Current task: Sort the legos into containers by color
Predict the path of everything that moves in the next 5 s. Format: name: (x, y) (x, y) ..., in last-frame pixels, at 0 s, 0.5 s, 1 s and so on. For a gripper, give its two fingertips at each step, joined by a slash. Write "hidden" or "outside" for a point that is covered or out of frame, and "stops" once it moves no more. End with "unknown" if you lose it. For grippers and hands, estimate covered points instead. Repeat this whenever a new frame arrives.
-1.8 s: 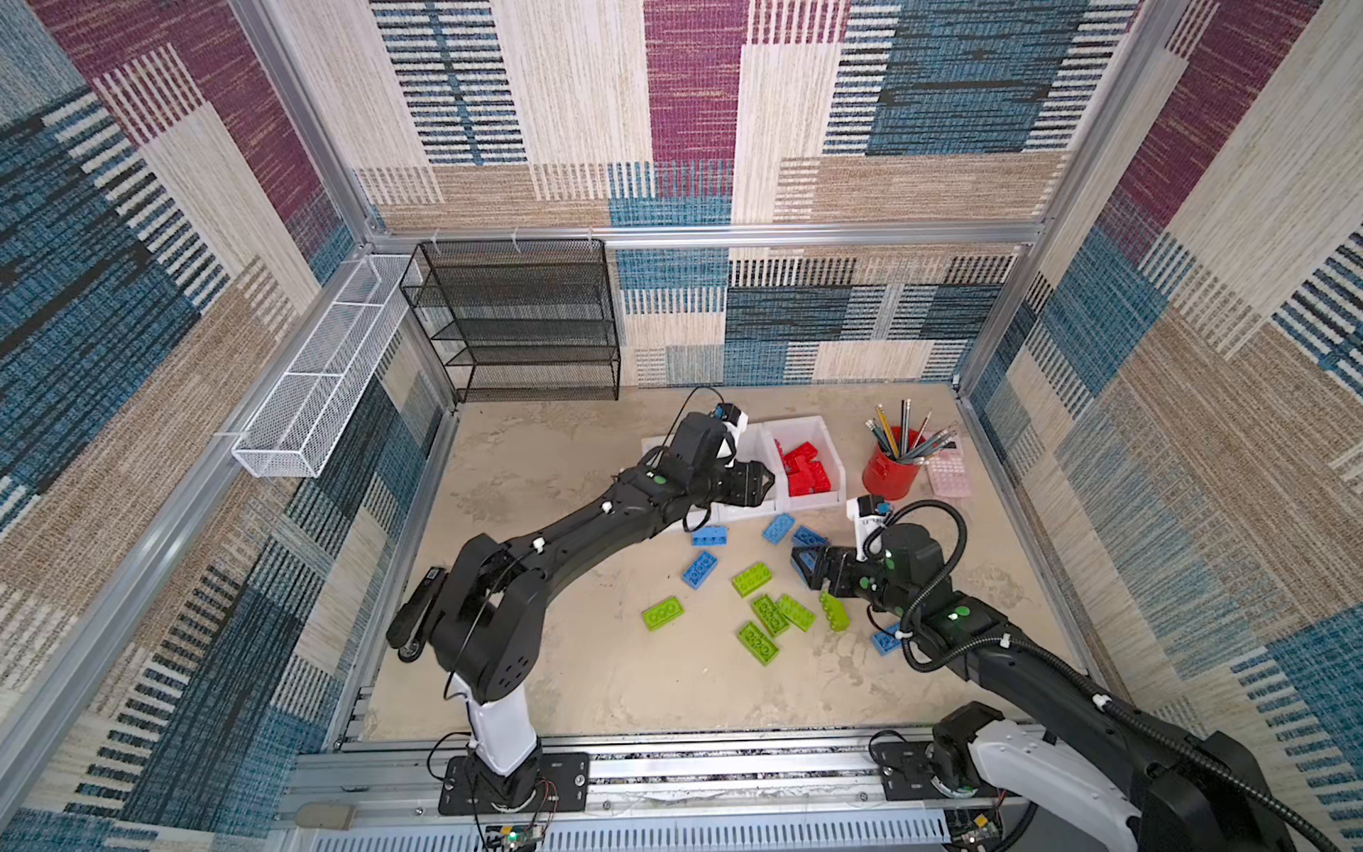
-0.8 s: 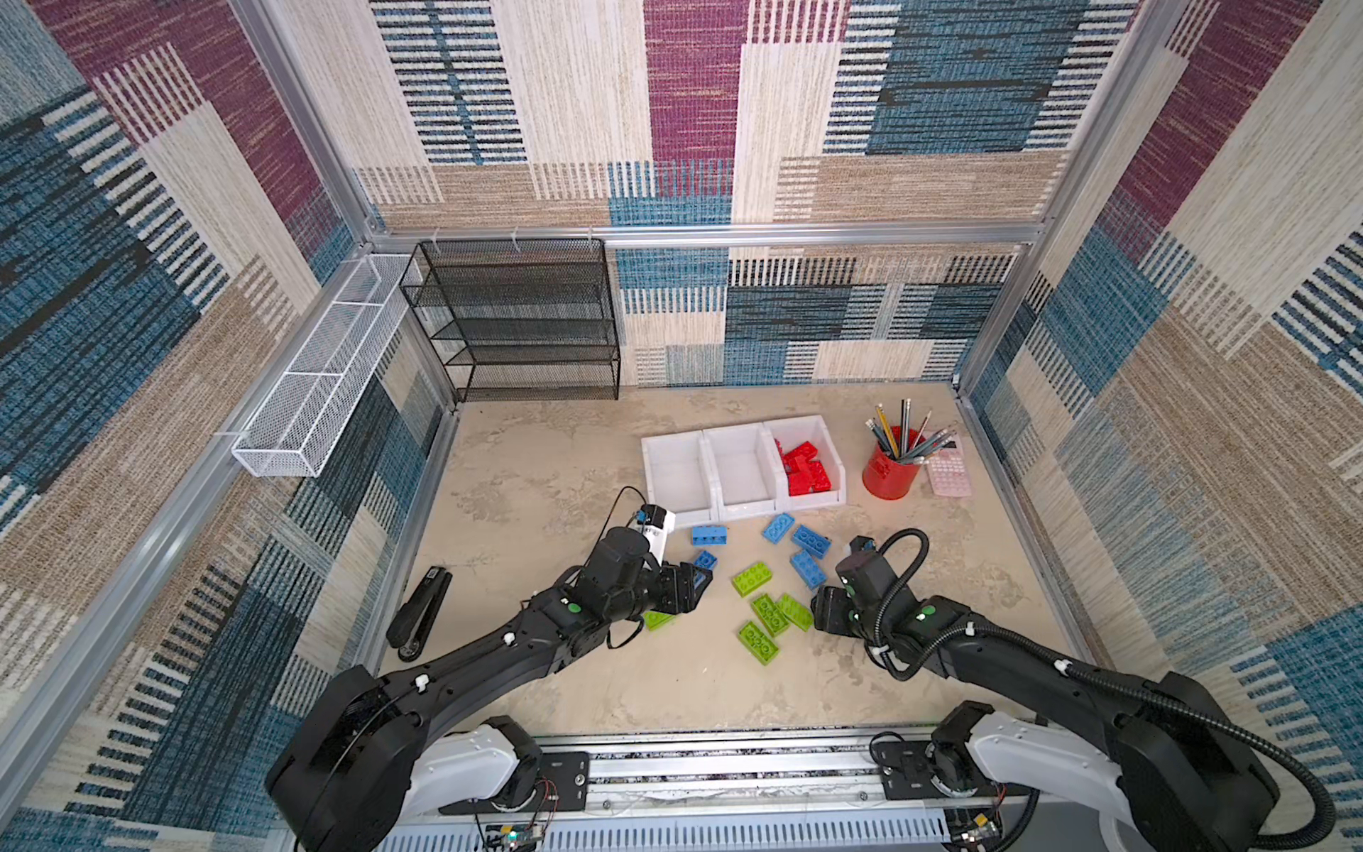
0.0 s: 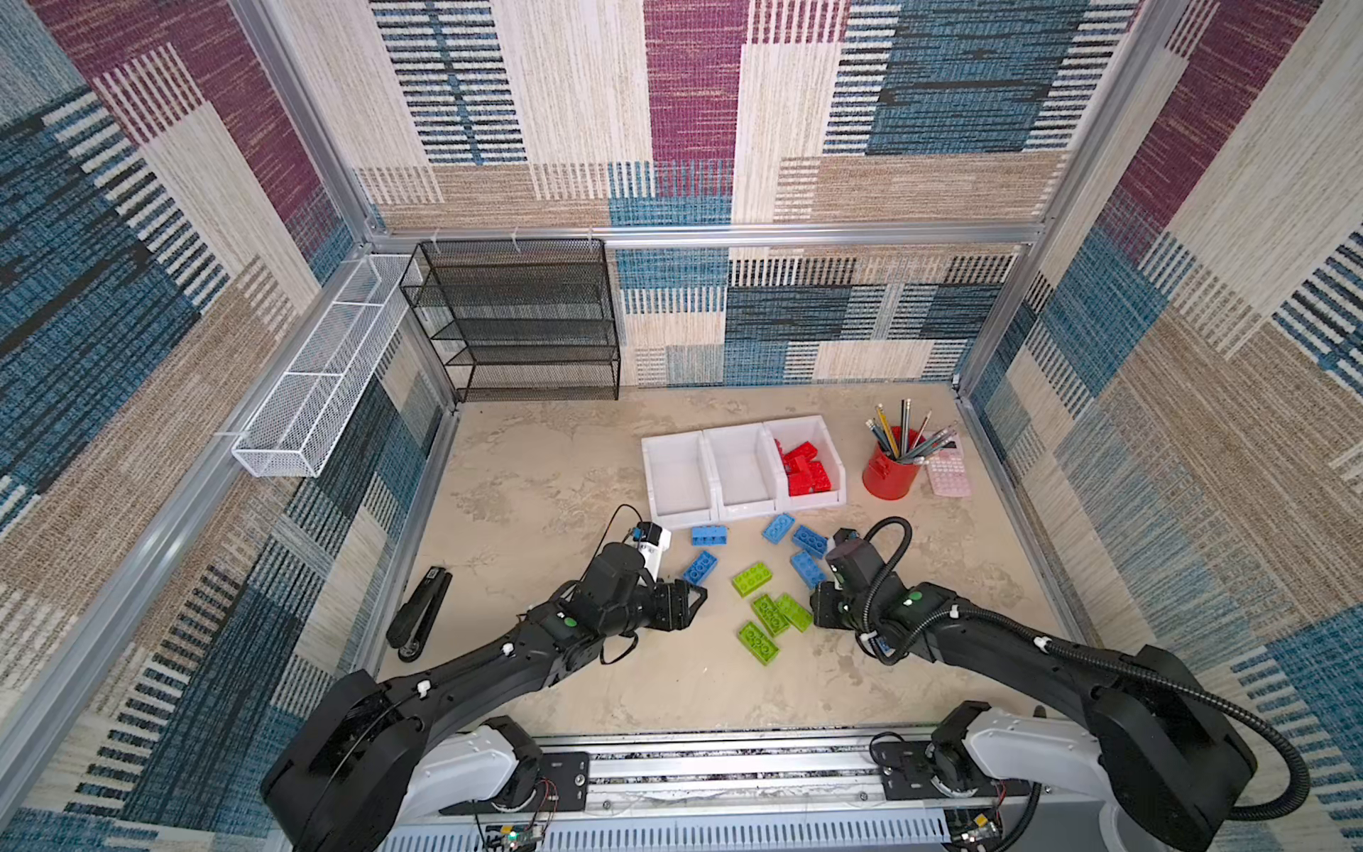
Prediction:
green lego brick: hidden (788, 541) (767, 518) (747, 494) (726, 471) (726, 471) (726, 471) (726, 471) (726, 471) hidden hidden
left gripper: (705, 592)/(690, 622) (696, 601)/(679, 633) (691, 601)/(677, 632) (685, 602)/(675, 631) (679, 603)/(673, 630) (682, 601)/(675, 629) (684, 600)/(677, 626) (685, 598)/(679, 622) (686, 596)/(681, 618) (712, 549)/(707, 570) (738, 502)/(733, 522)
right gripper: (818, 596)/(824, 620) (779, 541)/(788, 562) (765, 513)/(773, 535) (750, 484)/(758, 507) (735, 456)/(743, 479) (745, 471)/(758, 498) (755, 488)/(770, 517) (763, 507)/(779, 536) (771, 526)/(788, 556) (776, 538)/(795, 570) (782, 549)/(802, 583)

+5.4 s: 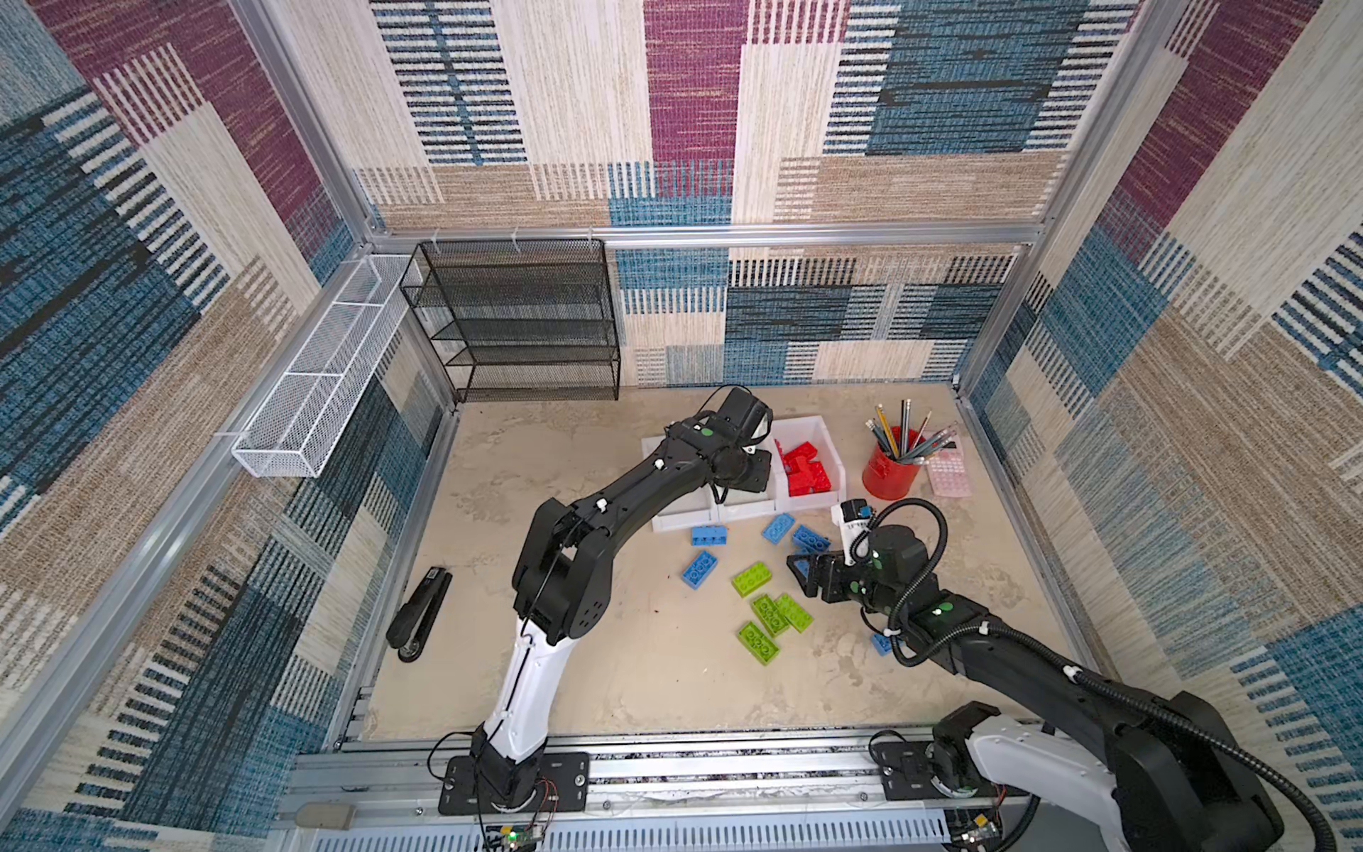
left gripper: (758, 464)/(754, 484) (759, 459)/(754, 481) (760, 454)/(754, 479) (734, 470)/(728, 498) (684, 541)/(677, 573) (664, 571)/(659, 603) (660, 573)/(656, 607) (660, 573)/(656, 607) (660, 573)/(656, 607) (665, 576)/(660, 609) (670, 577)/(664, 609)
right gripper: (786, 558)/(807, 594) (777, 561)/(801, 597) (769, 564)/(794, 601) (745, 570)/(769, 601) (741, 560)/(758, 590) (731, 565)/(746, 595) (732, 573)/(745, 598) (731, 552)/(742, 576) (728, 524)/(737, 547) (741, 463)/(747, 485) (738, 441)/(745, 465)

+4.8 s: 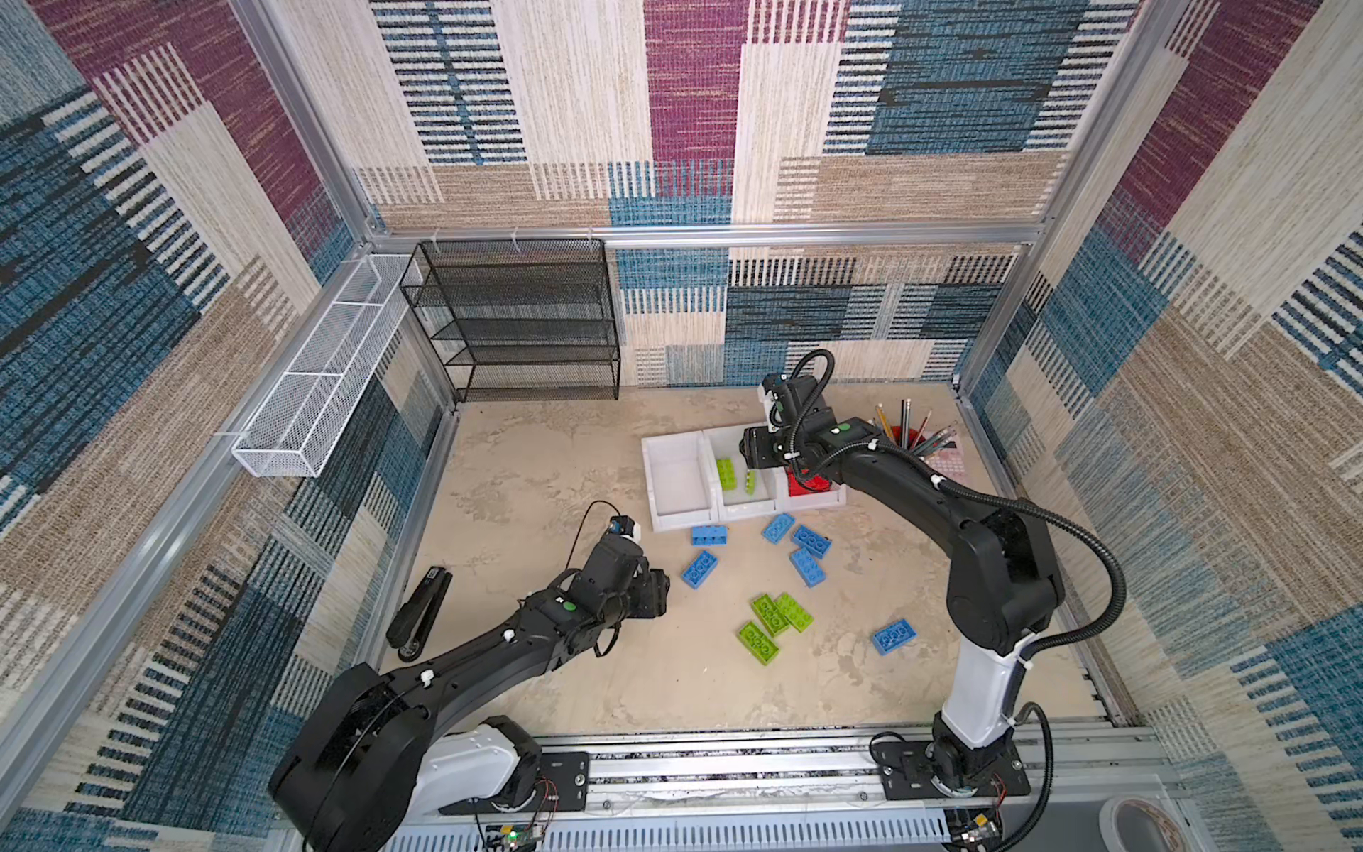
left gripper: (669, 577)/(662, 609) (673, 577)/(667, 609) (698, 586)/(686, 618) (731, 617)/(716, 646) (767, 654)/(747, 679) (772, 647)/(754, 669) (773, 642)/(758, 661) (771, 610)/(759, 628) (772, 534)/(761, 552) (772, 482)/(762, 502) (771, 466)/(760, 489)
right gripper: (743, 441)/(750, 462) (730, 441)/(737, 469) (736, 450)/(746, 477) (763, 476)/(776, 508) (797, 507)/(811, 543) (798, 506)/(813, 542) (799, 506)/(814, 543) (798, 516)/(815, 555) (792, 540)/(813, 578) (785, 556)/(809, 594) (779, 562)/(802, 599)

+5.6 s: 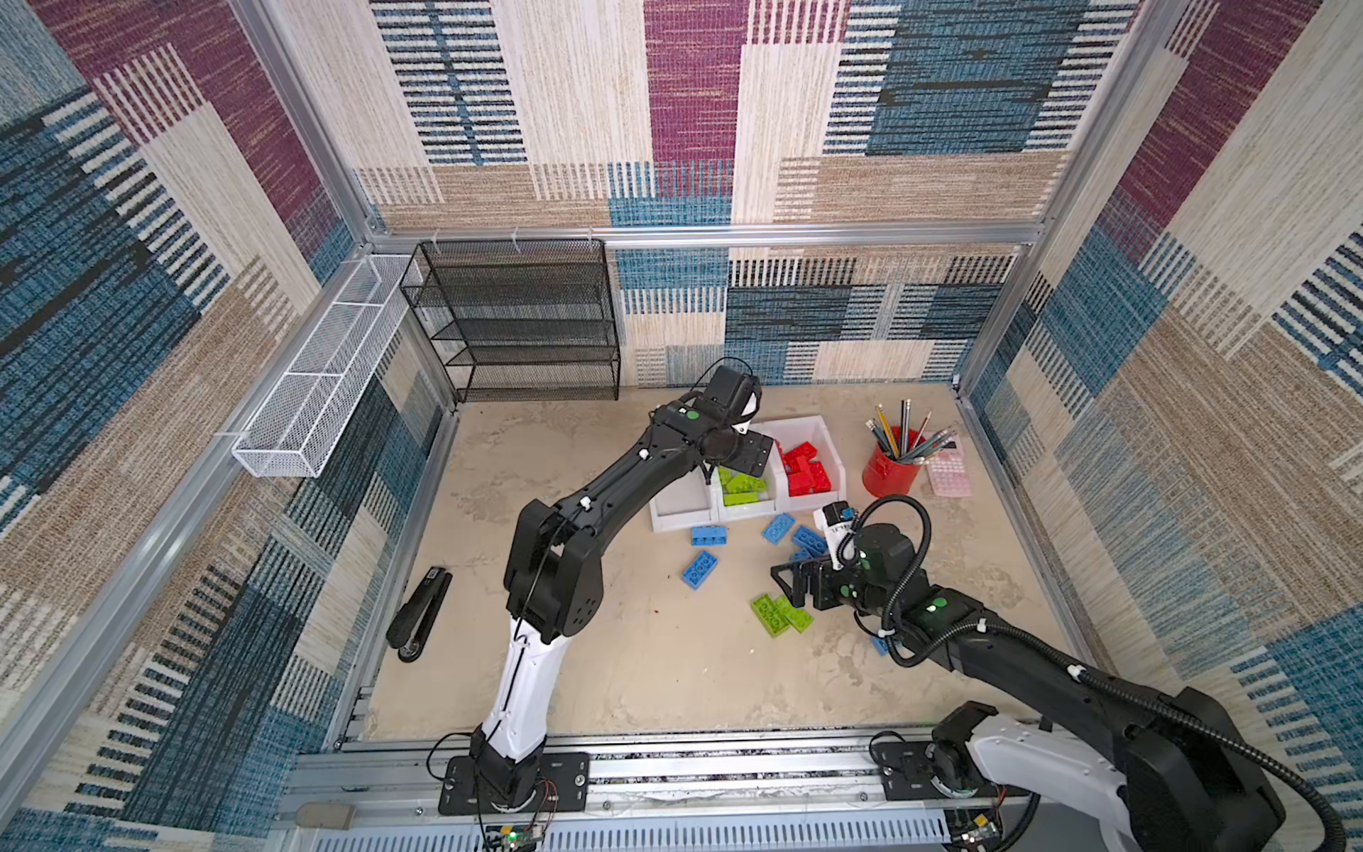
green lego brick: (769, 613) (769, 613) (769, 613) hidden hidden hidden hidden hidden (744, 465) stops
left gripper: (769, 447)/(758, 473) (748, 489)/(736, 517) (726, 531)/(714, 562) (716, 551)/(703, 583) (708, 567)/(695, 599) (700, 583)/(687, 615) (701, 590)/(688, 622) (707, 594)/(693, 626) (743, 606)/(725, 635) (791, 615)/(773, 644) (808, 615)/(790, 640)
right gripper: (771, 569)/(794, 605) (763, 590)/(783, 622) (755, 611)/(771, 640) (748, 595)/(761, 622) (741, 570)/(752, 595) (734, 544)/(743, 568) (734, 481)/(741, 503) (733, 446)/(741, 471) (745, 447)/(756, 476) (788, 471)/(804, 504) (812, 483)/(828, 520)

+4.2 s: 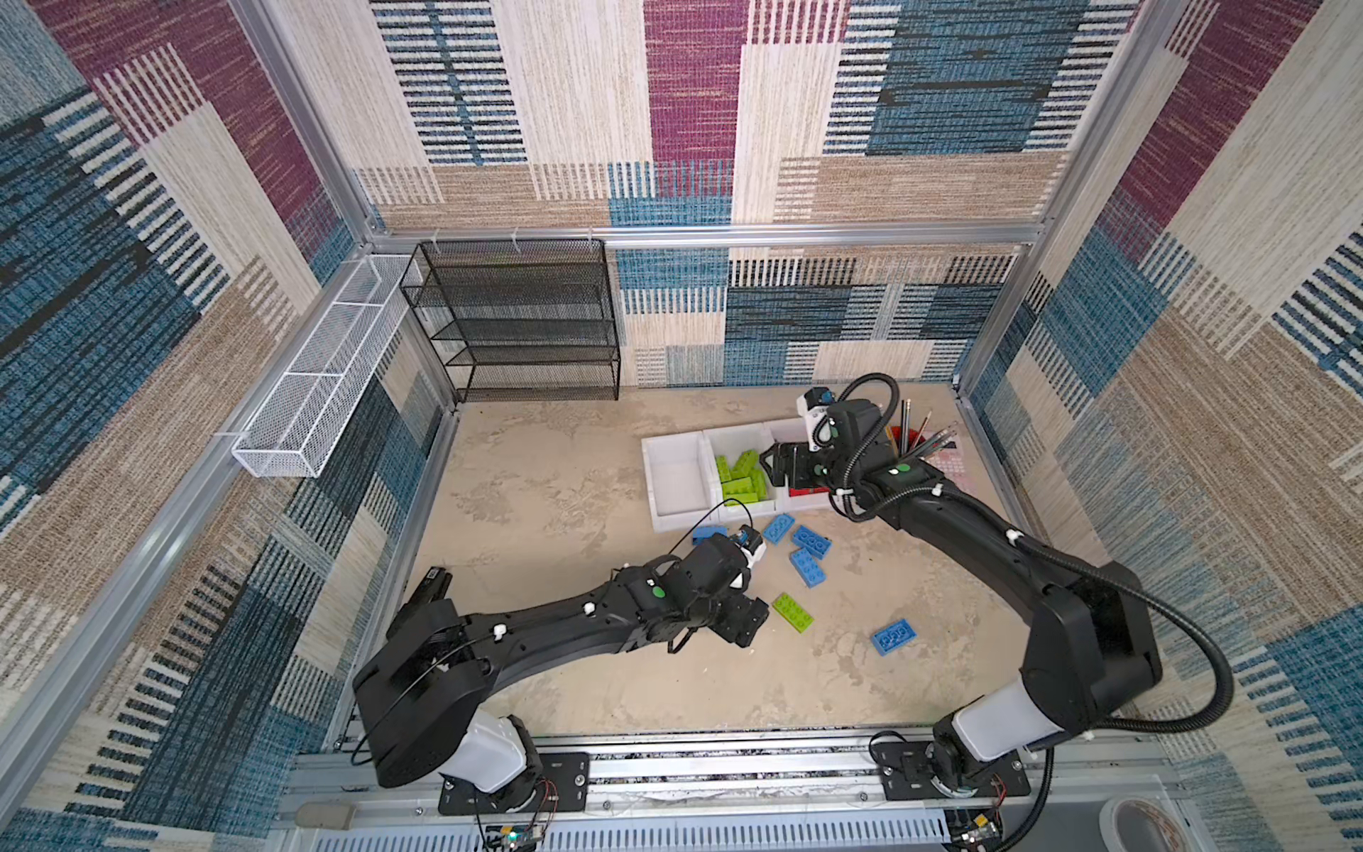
green lego brick: (792, 611) hidden hidden hidden hidden (760, 490) (754, 488) (749, 485) stops
left gripper: (767, 611)/(750, 641) (807, 618)/(788, 645) (808, 612)/(791, 636) (809, 607)/(794, 626) (799, 584)/(786, 603) (765, 503)/(756, 524) (768, 472)/(759, 492) (775, 455)/(764, 479) (768, 466)/(756, 496) (746, 507)/(736, 540) (723, 545)/(712, 580)
right gripper: (760, 456)/(773, 484) (807, 481)/(824, 518) (815, 485)/(831, 521) (822, 488)/(837, 524) (820, 498)/(835, 535) (811, 535)/(831, 571) (805, 539)/(826, 575) (803, 544)/(823, 579) (793, 547)/(811, 578) (786, 554)/(798, 582) (791, 561)/(798, 587)

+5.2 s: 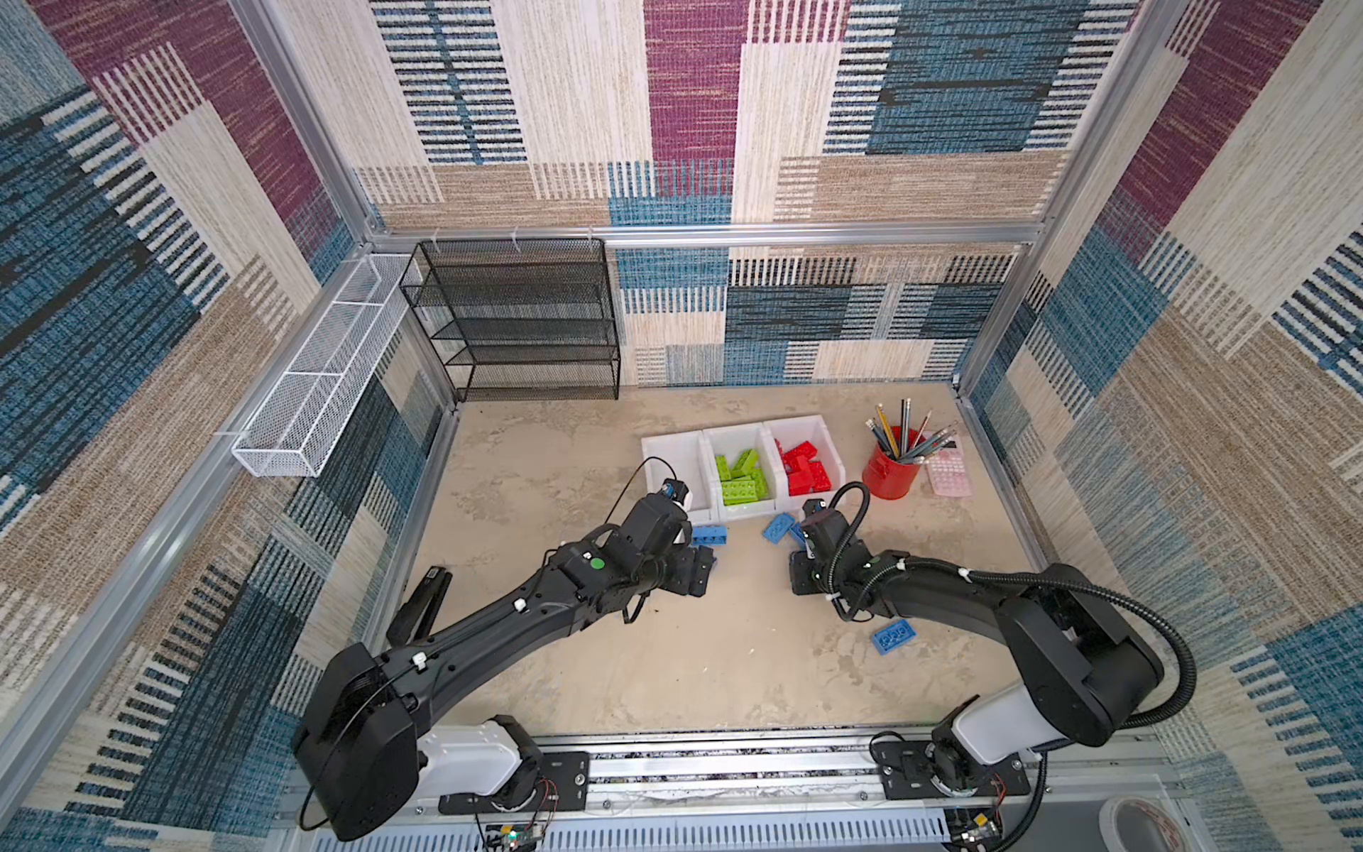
blue lego brick: hidden hidden hidden (703, 471) (685, 487) (673, 485) (671, 481) (671, 481) (671, 481) (671, 481) hidden
left gripper: (713, 556)/(703, 592) (701, 572)/(691, 608) (688, 587)/(680, 623) (675, 603)/(669, 639) (680, 606)/(672, 641) (697, 600)/(688, 631) (711, 585)/(702, 611) (717, 571)/(706, 595) (714, 562)/(705, 584) (715, 555)/(707, 576) (719, 520)/(712, 541)
right gripper: (794, 562)/(801, 588) (762, 532)/(770, 556) (730, 501)/(738, 524) (699, 471)/(707, 492) (679, 458)/(689, 483) (687, 469)/(701, 497) (728, 481)/(746, 512) (753, 503)/(774, 534) (760, 507)/(779, 541) (769, 522)/(788, 558) (778, 547)/(799, 584)

